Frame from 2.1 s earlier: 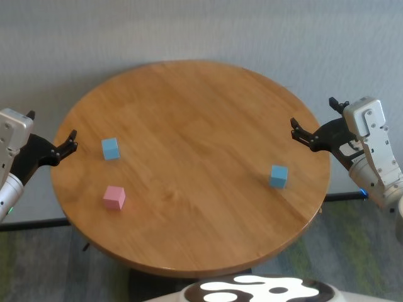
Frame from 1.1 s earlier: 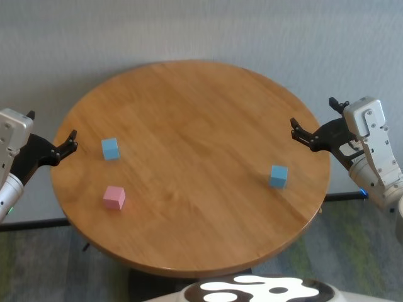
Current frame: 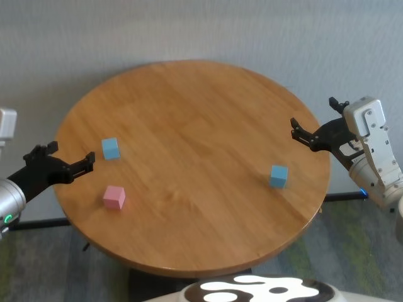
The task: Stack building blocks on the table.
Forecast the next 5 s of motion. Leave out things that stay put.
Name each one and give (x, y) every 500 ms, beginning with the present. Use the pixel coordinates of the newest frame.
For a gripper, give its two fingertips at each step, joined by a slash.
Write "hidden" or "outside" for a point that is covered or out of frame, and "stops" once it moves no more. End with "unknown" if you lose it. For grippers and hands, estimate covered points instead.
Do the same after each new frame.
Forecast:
left gripper: (55, 143)/(93, 154) (71, 150)/(106, 163) (85, 159)/(118, 174) (94, 170)/(126, 187) (99, 179)/(129, 198) (99, 182)/(129, 202) (97, 180)/(128, 198) (96, 177)/(127, 195) stops

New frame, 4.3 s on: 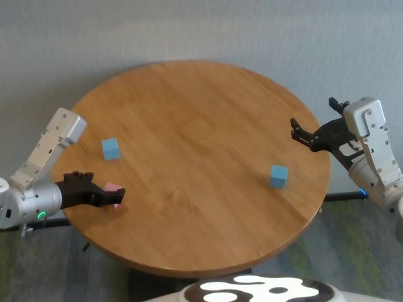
pink cube: (112, 195) (112, 195) (111, 194) (111, 193) (110, 192) (109, 190) (108, 187) (115, 178) (132, 172) (156, 167) (175, 172)
left gripper: (93, 174)/(125, 190) (95, 174)/(126, 191) (93, 177)/(123, 195) (95, 178)/(122, 194) (96, 178)/(121, 192) (99, 179)/(119, 190) (102, 178)/(117, 187) (110, 169)/(125, 180) (129, 162)/(142, 175) (154, 156)/(165, 171) (173, 161)/(184, 176)

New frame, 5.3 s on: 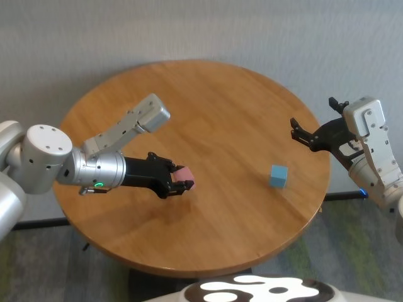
pink cube: (184, 179) (189, 181) (190, 184) (191, 187) stops
left gripper: (184, 167)/(193, 183) (189, 169)/(198, 185) (191, 172)/(200, 188) (192, 175)/(200, 191) (193, 177)/(201, 194) (192, 176)/(200, 193) (190, 173)/(201, 194) (184, 156)/(201, 183) (169, 129)/(193, 154) (149, 109)/(178, 130) (129, 88)/(162, 106)

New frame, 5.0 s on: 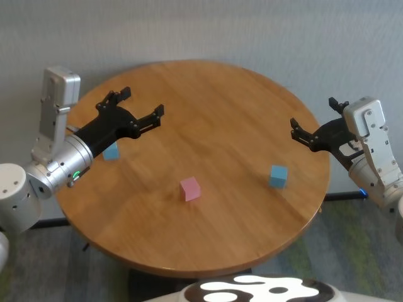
right gripper: (292, 119)/(331, 98) (292, 119)/(331, 98) (283, 132)/(315, 107) (276, 146)/(302, 118) (271, 162)/(294, 132) (268, 174)/(288, 144) (264, 181)/(284, 151) (267, 186)/(286, 157) stops

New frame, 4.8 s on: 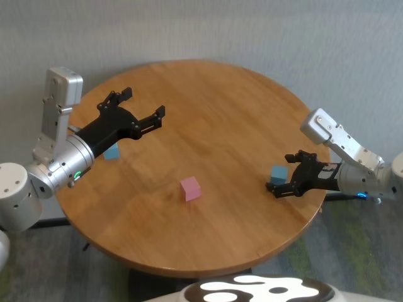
blue cube: (278, 176) (278, 176) (279, 175) (281, 173) (281, 173) (281, 172) (272, 170) (254, 170) (235, 171) (216, 174) (196, 176)
left gripper: (130, 88)/(164, 106) (130, 88)/(164, 106) (130, 88)/(164, 106) (130, 88)/(164, 106) (130, 88)/(164, 106) (131, 88)/(164, 107) (122, 88)/(156, 105) (116, 87)/(152, 104) stops
right gripper: (266, 184)/(285, 157) (267, 184)/(285, 158) (269, 181)/(282, 161) (271, 177)/(283, 163) (271, 177)/(283, 164) (271, 176)/(283, 163) (262, 174)/(274, 161) (243, 174)/(256, 160) (224, 175)/(236, 162) (205, 178)/(217, 164) (186, 180)/(198, 167)

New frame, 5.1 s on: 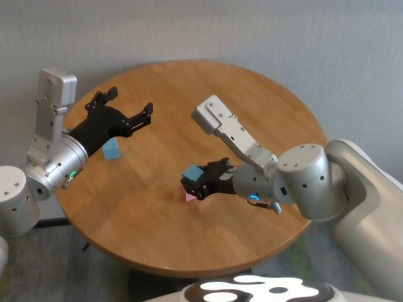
right gripper: (182, 181)/(195, 167) (180, 181)/(193, 168) (178, 182)/(191, 169) (177, 182)/(190, 169) (177, 182)/(189, 169) (175, 184)/(191, 168) (172, 187)/(195, 167) (170, 184)/(198, 159) (175, 164)/(206, 138) (192, 131)/(227, 108) (203, 109)/(240, 89)

